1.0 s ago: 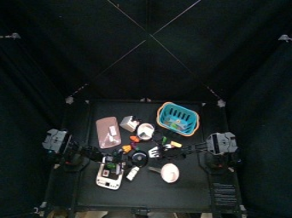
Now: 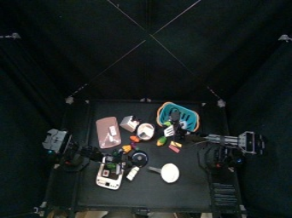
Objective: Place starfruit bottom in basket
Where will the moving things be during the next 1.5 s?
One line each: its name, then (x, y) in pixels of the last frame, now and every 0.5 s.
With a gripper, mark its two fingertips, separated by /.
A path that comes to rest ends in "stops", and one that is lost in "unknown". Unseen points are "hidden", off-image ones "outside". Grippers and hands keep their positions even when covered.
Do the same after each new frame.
white slotted spatula: (174, 129) (177, 123) stops
robot's left gripper: (135, 160)/(134, 169) (136, 159)/(135, 168) (136, 157)/(136, 166) (137, 155)/(137, 164)
robot's right gripper: (163, 124)/(170, 121) (167, 118)/(175, 116) (165, 119)/(174, 116) (164, 121)/(172, 117)

